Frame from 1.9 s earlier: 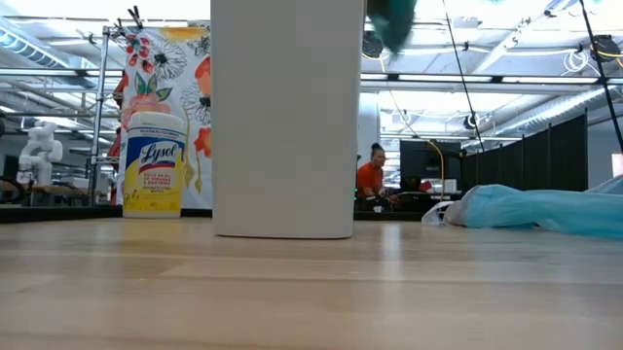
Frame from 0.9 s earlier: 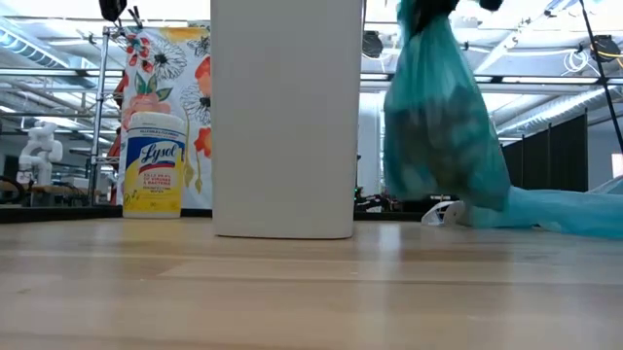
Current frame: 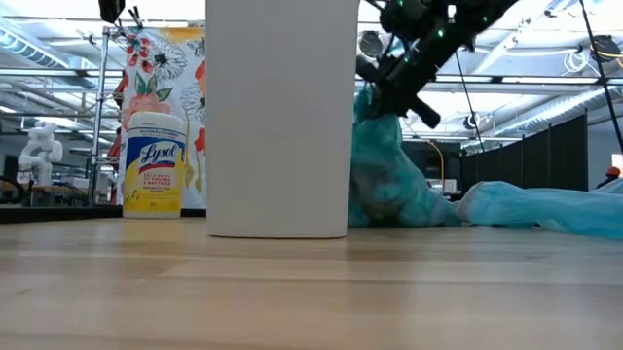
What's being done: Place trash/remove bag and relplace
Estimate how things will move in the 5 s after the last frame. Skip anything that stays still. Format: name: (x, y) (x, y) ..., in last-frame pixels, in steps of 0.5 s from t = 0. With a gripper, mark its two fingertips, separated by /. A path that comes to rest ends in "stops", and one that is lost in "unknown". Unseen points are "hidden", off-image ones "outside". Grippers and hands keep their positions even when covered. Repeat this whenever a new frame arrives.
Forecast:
robot's left gripper: outside outside (178, 2)/(178, 1) (178, 1)/(178, 1) outside outside (170, 5)/(170, 4) (175, 18)/(175, 18) (185, 19)/(185, 18) (196, 26)/(196, 25) (204, 23)/(204, 22)
robot's right gripper: (364, 133)/(364, 133) (374, 156)/(374, 156) (371, 145)/(375, 148) (381, 105)/(390, 114) (406, 62)/(414, 75) (436, 43)/(444, 57) (459, 32)/(468, 49) (512, 89)/(528, 102) (617, 136)/outside (620, 186)/outside outside

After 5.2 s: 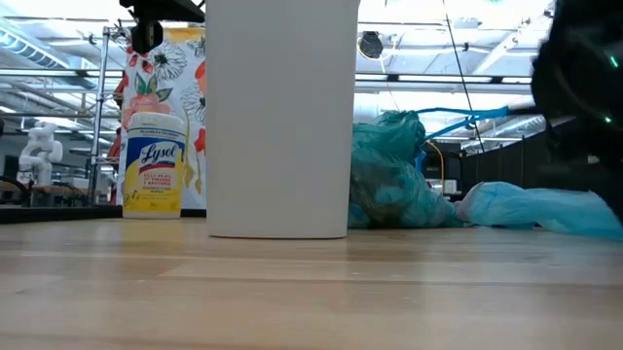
empty light blue trash bag: (549, 209) (559, 194) (532, 142) (473, 63) (400, 28) (371, 25) (373, 30) (373, 27) (372, 21) stops
robot's left gripper: (205, 20)/(205, 19) (214, 30)/(214, 29) (223, 25)/(223, 24) (225, 20)/(226, 19) (225, 20)/(225, 19) outside outside outside (252, 10)/outside outside outside
robot's right gripper: outside (593, 231)/(593, 231) (503, 76)/(503, 76) outside outside outside outside outside outside stops

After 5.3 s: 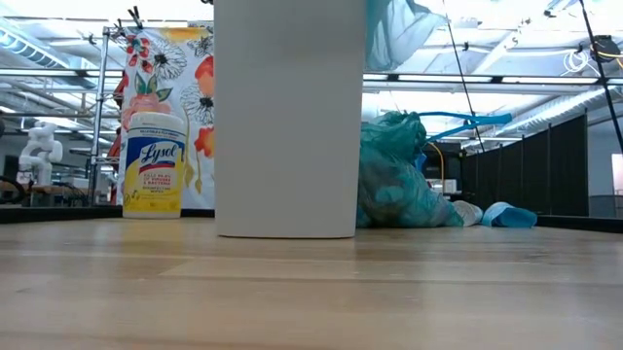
empty light blue trash bag: (376, 21) (380, 23) (389, 22) (394, 23) (392, 26) (384, 25) (371, 16) (348, 8) (285, 6) (222, 5) (203, 8)
robot's left gripper: outside outside outside (283, 1)/outside outside outside outside outside outside outside outside
robot's right gripper: outside outside outside outside outside outside outside outside outside outside (273, 18)/(273, 18)

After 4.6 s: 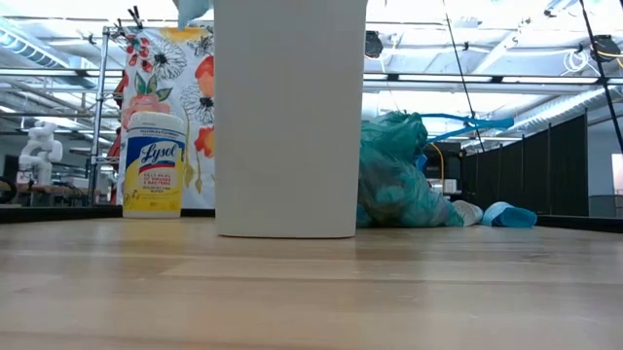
empty light blue trash bag: (209, 5) (201, 9) (196, 11) (200, 12) (206, 12) (211, 13) (216, 16) (222, 11) stops
robot's right gripper: outside (284, 28)/(284, 28) outside outside (291, 2)/(291, 2) outside outside outside outside outside outside

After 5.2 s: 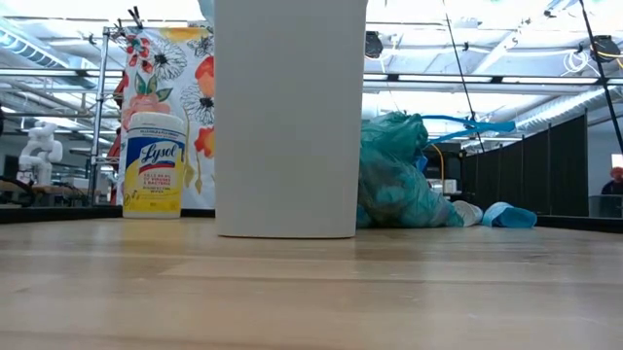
robot's right gripper: outside outside outside outside outside outside outside outside outside/(294, 8) outside outside

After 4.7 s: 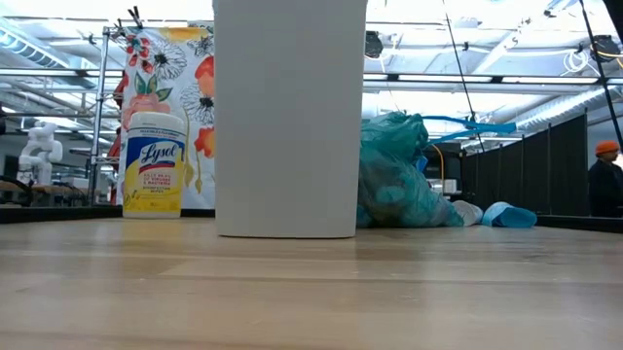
empty light blue trash bag: hidden hidden hidden hidden hidden hidden (288, 10) (287, 21) (284, 25) (280, 24) (279, 20)
white trash bin: (288, 117) (288, 117) (288, 117) (288, 117) (288, 117) (288, 117) (288, 117) (287, 117) (280, 118) (272, 119) (270, 119)
robot's left gripper: outside outside outside outside outside outside (220, 13)/(221, 12) (210, 51)/(210, 51) (201, 51)/(201, 51) (198, 67)/(200, 64) (199, 69)/(200, 64)
robot's right gripper: outside outside outside outside outside outside (352, 1)/(352, 1) (361, 51)/(361, 51) (362, 57)/(362, 57) (355, 51)/(360, 55) (357, 31)/(368, 41)

